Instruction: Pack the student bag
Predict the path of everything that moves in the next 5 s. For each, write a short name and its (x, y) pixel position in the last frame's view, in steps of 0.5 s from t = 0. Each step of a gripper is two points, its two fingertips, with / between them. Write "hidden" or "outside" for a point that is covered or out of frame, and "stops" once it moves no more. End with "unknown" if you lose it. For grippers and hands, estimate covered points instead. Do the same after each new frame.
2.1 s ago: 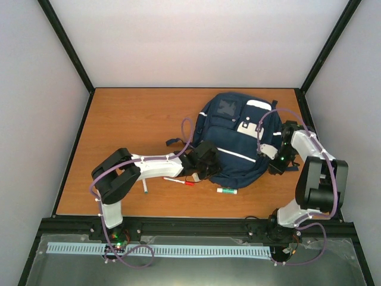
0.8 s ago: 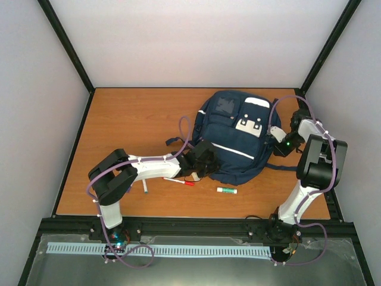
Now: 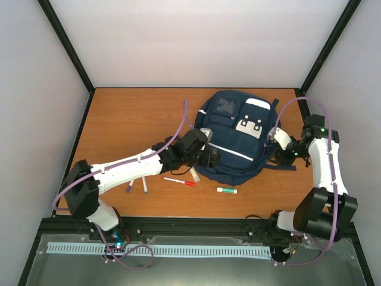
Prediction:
green and white glue stick: (227, 191) (227, 191) (227, 191) (227, 191) (227, 191) (227, 191) (227, 191) (227, 191) (226, 191) (216, 185) (196, 171)
left gripper: (219, 155)/(217, 167) (210, 174)/(203, 185) (218, 186)/(208, 196) (224, 183)/(214, 195) (230, 177)/(219, 189) (229, 190)/(216, 199) (231, 192)/(217, 200) (231, 191)/(219, 199) (229, 191)/(219, 199) (217, 186)/(210, 193) (197, 174)/(193, 179)
right gripper: (269, 155)/(273, 163) (250, 162)/(255, 170) (242, 159)/(248, 167) (243, 158)/(249, 167) (246, 156)/(252, 165) (248, 157)/(253, 165) (251, 157)/(255, 165) (252, 156)/(255, 164) (251, 156)/(255, 164) (245, 158)/(249, 166) (231, 164)/(236, 170)

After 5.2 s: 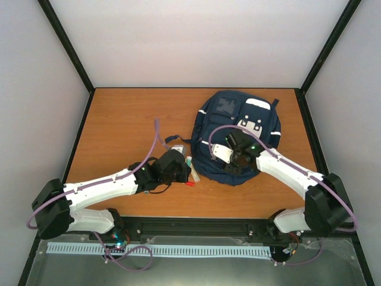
navy blue backpack: (236, 137) (236, 136) (237, 138) (235, 144) stops
green and white glue stick: (188, 166) (187, 165) hidden hidden hidden (228, 145) (231, 144) (235, 144) stops
left gripper: (189, 169)/(186, 173) (188, 168)/(186, 172) (202, 166)/(199, 170) (211, 157)/(209, 161) (221, 148)/(219, 153) (226, 141)/(224, 149) (218, 145)/(218, 158) (194, 157)/(193, 170) (186, 164)/(182, 173) (192, 167)/(182, 171) (194, 170)/(181, 172)
right gripper: (225, 166)/(231, 172) (223, 163)/(229, 169) (227, 161)/(231, 165) (230, 151)/(233, 155) (231, 141)/(233, 145) (232, 135)/(234, 140) (235, 138)/(237, 142) (241, 138)/(242, 142) (244, 138)/(245, 142) stops

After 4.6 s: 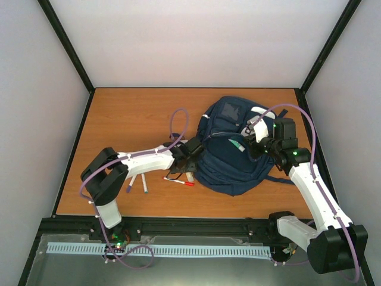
yellow highlighter: (188, 170) (188, 170) (182, 170) (181, 170) (194, 148) (222, 157) (227, 149) (231, 148) stops
left gripper: (194, 168)/(182, 170) (194, 170)/(180, 172) (186, 171)/(179, 170) (185, 170)/(177, 170) (196, 145)/(194, 151) (225, 155)/(221, 159) (228, 146)/(225, 151) (231, 143)/(228, 148) (232, 142)/(228, 151) (209, 158)/(205, 171) (178, 180)/(173, 191)

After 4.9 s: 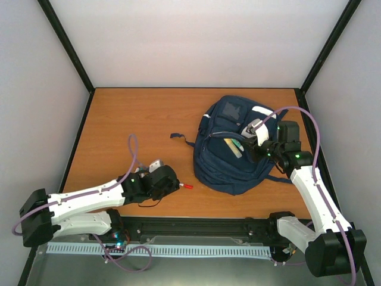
red-capped white marker: (178, 183) (178, 183) (178, 183) (178, 183) (179, 181) (177, 181) (177, 181) (177, 181) (177, 179) (209, 168) (228, 160)
left gripper: (179, 181)/(174, 191) (175, 180)/(162, 192) (181, 178)/(166, 189) (186, 178)/(171, 188) (183, 177)/(173, 181) (180, 178)/(173, 179) (180, 176)/(173, 178) (180, 177)/(173, 178) (181, 175)/(174, 176) (211, 162)/(206, 164) (229, 156)/(225, 159)

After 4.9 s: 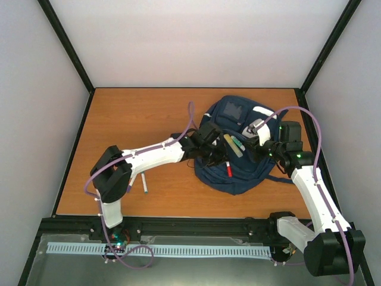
red-capped white marker: (227, 161) (237, 156) (240, 154) stops
green-capped white marker: (144, 181) (144, 181) (144, 181) (144, 181) (144, 181) (144, 181) (144, 181) (146, 179) (166, 182) (178, 189) (178, 190)
left gripper: (229, 157)/(224, 160) (233, 150)/(229, 154) (234, 147)/(228, 156) (219, 169)/(209, 178) (191, 183)/(179, 187) (163, 178)/(149, 181) (153, 178)/(139, 182) (150, 176)/(142, 178) (170, 180)/(162, 179) (183, 187)/(175, 185) (183, 189)/(175, 187)

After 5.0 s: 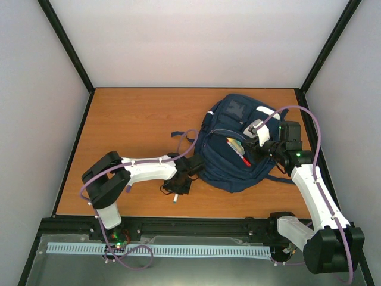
green-capped white marker: (178, 190) (213, 170) (232, 158) (234, 146) (236, 145) (237, 155) (238, 160) stops
left gripper: (183, 189)/(175, 187) (216, 169)/(211, 172) (234, 157)/(230, 161) (236, 143)/(232, 148) (239, 140)/(235, 147) (234, 142)/(232, 154) (207, 150)/(206, 163) (172, 162)/(166, 171) (160, 173)/(147, 177) (153, 174)/(141, 177) (145, 175)/(135, 177)

